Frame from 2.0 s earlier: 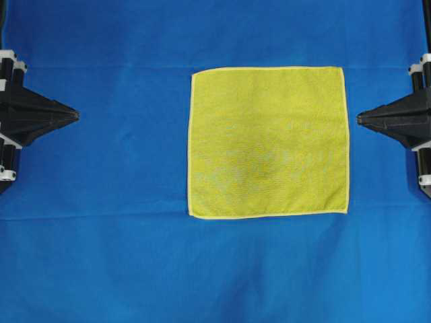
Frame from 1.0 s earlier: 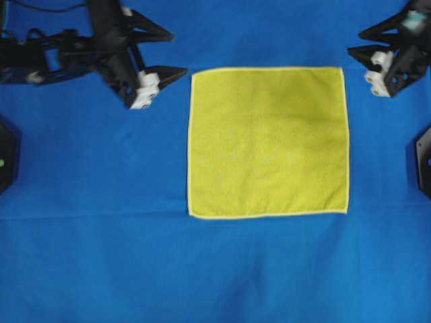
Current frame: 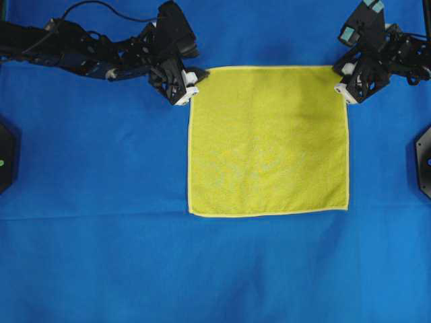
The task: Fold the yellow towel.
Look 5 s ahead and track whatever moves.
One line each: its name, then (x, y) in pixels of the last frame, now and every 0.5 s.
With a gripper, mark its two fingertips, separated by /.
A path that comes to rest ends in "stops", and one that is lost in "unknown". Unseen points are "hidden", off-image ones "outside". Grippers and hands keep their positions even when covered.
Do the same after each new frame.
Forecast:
yellow towel: (269, 141) (269, 141) (268, 138) (267, 152) (267, 166) (267, 172) stops
robot's left gripper: (199, 53)/(211, 76) (205, 68)/(207, 73) (207, 60)/(209, 64) (201, 91)/(202, 96) (199, 156)/(199, 162) (196, 188)/(196, 193) (198, 176)/(197, 205) (204, 143)/(205, 173) (206, 131)/(209, 159) (205, 134)/(208, 160) (204, 145)/(205, 150)
robot's right gripper: (332, 75)/(345, 58) (336, 73)/(343, 64) (340, 64)/(348, 54) (344, 91)/(351, 81) (341, 159)/(346, 148) (343, 185)/(346, 174) (337, 202)/(346, 167) (337, 168)/(349, 133) (334, 152)/(350, 120) (331, 157)/(346, 126) (335, 147)/(340, 136)

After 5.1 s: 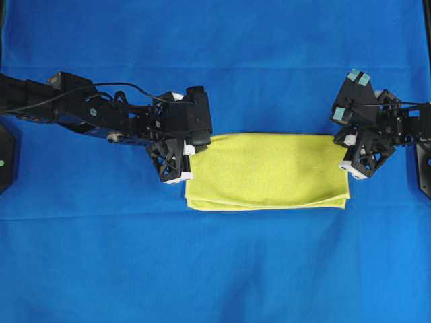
yellow towel: (267, 171) (272, 150) (285, 132) (300, 124) (302, 125) (324, 130) (334, 136) (290, 137) (275, 141) (263, 150) (258, 152)
robot's left gripper: (204, 145)/(204, 151) (204, 137)/(205, 143) (209, 133)/(209, 139) (249, 178)/(248, 186) (310, 198)/(309, 206) (351, 206)/(350, 214) (351, 210)/(351, 218) (282, 204)/(282, 211) (273, 207)/(273, 214) (270, 196)/(269, 237) (220, 166)/(216, 211)
robot's right gripper: (335, 146)/(340, 136) (342, 130)/(348, 118) (355, 122)/(362, 110) (342, 66)/(351, 56) (307, 38)/(316, 27) (334, 38)/(344, 28) (325, 53)/(333, 42) (259, 58)/(266, 47) (250, 65)/(256, 53) (243, 83)/(257, 49) (262, 69)/(278, 32)

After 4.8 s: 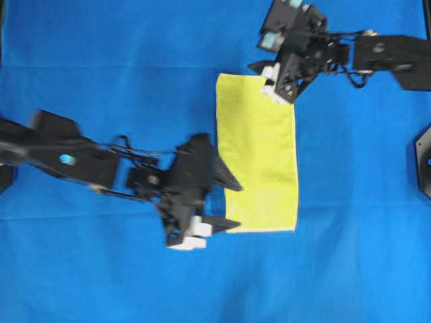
yellow towel: (258, 153) (258, 152) (258, 153) (258, 153) (258, 153) (258, 150) (258, 147) (257, 136) (256, 136) (255, 146) (254, 157)
robot's left gripper: (241, 187)/(238, 230) (191, 111)/(192, 156) (173, 88)/(177, 130) (179, 86)/(184, 128) (218, 64)/(226, 102) (222, 63)/(232, 94) (229, 76)/(231, 82) (231, 68)/(233, 74) (236, 51)/(238, 58) (234, 85)/(234, 92) (220, 163)/(220, 170)
robot's right gripper: (247, 73)/(263, 38) (294, 73)/(310, 33) (317, 94)/(329, 55) (316, 90)/(330, 53) (290, 77)/(308, 47) (276, 87)/(293, 59) (278, 83)/(284, 72) (287, 72)/(294, 62) (291, 60)/(299, 50) (291, 91)/(297, 79) (287, 159)/(291, 146)

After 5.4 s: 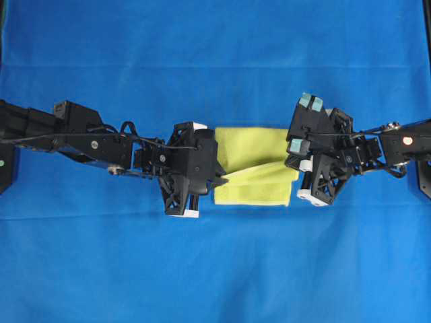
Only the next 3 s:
robot's left gripper: (226, 177)/(226, 184) (230, 171)/(228, 191) (223, 176)/(218, 207) (181, 169)/(172, 206) (109, 141)/(101, 179) (72, 134)/(66, 170) (72, 133)/(65, 169)
robot's right gripper: (288, 170)/(292, 157) (283, 176)/(288, 158) (285, 199)/(293, 159) (327, 176)/(330, 130) (365, 149)/(370, 105) (366, 153)/(368, 110) (366, 153)/(368, 110)

